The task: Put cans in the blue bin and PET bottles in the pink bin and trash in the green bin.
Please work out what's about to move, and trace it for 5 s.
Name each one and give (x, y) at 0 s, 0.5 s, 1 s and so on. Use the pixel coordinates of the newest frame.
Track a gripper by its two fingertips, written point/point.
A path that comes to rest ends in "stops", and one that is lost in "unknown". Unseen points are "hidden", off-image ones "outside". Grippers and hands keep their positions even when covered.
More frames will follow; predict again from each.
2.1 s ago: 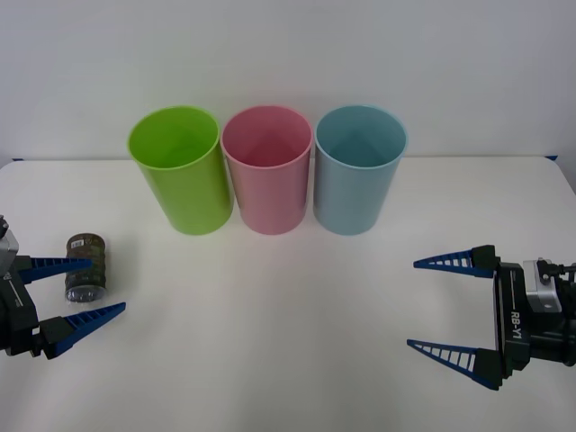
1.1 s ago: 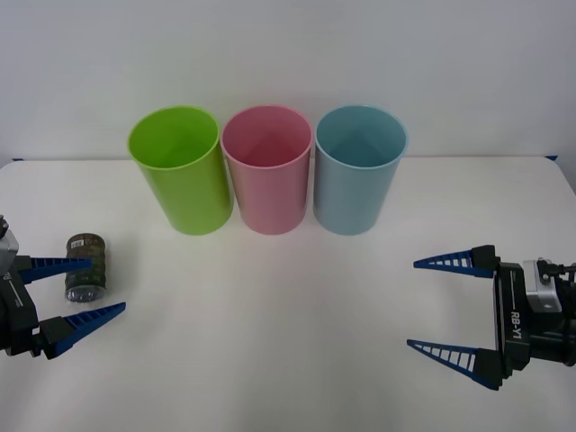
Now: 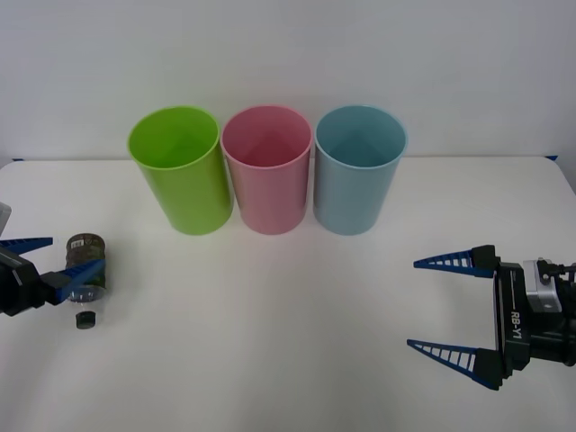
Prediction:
dark-labeled PET bottle with black cap: (85, 277) (85, 277) (85, 277) (85, 277) (85, 277) (85, 277) (85, 277) (84, 277) (87, 277) (95, 273) (95, 263)
robot's left gripper: (95, 263)/(49, 243) (75, 262)/(20, 248) (64, 261)/(7, 255) (67, 266)/(10, 264) (77, 266)/(23, 270) (86, 266)/(33, 273) (92, 264)/(40, 273) (102, 270)/(51, 280) (119, 267)/(72, 281) (116, 275)/(91, 282) (111, 267)/(99, 270)

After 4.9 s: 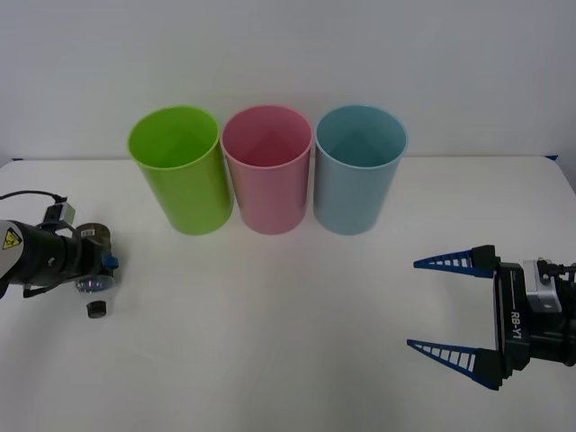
dark-labeled PET bottle with black cap: (95, 266) (94, 246) (86, 250) (76, 261) (83, 226) (86, 167) (108, 98) (141, 55) (181, 45) (218, 48) (234, 50)
robot's left gripper: (111, 269)/(99, 272) (113, 248)/(101, 248) (105, 254)/(96, 250) (102, 267)/(97, 260) (112, 238)/(108, 228) (109, 176)/(106, 166) (136, 101)/(130, 93) (168, 54)/(160, 47) (205, 43)/(195, 38) (254, 50)/(244, 44) (271, 49)/(260, 44)

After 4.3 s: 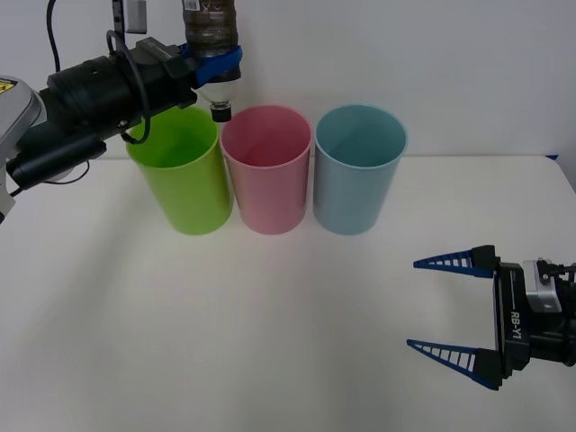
dark-labeled PET bottle with black cap: (213, 47) (229, 49) (244, 52) (259, 56) (261, 60) (272, 147) (275, 184) stops
robot's left gripper: (239, 46)/(229, 41) (268, 47)/(257, 41) (275, 53)/(263, 48) (281, 58)/(269, 53) (283, 61)/(271, 56) (293, 69)/(259, 53) (298, 70)/(256, 51) (290, 53)/(250, 28) (256, 7)/outside (161, 17)/outside (84, 86)/(57, 42)

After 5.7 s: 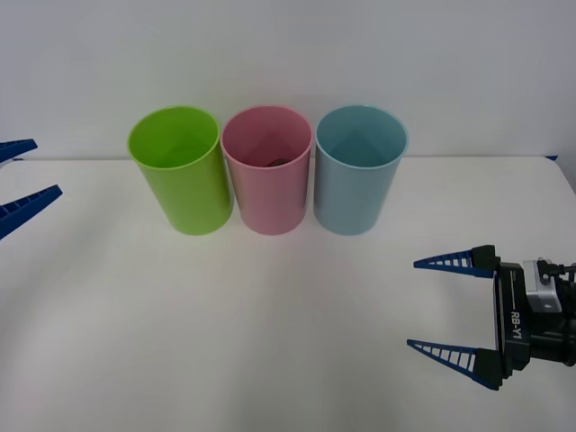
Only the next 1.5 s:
robot's left gripper: (54, 193)/(32, 149) (60, 260)/(39, 214) (76, 298)/(52, 253) (71, 320)/(49, 273)

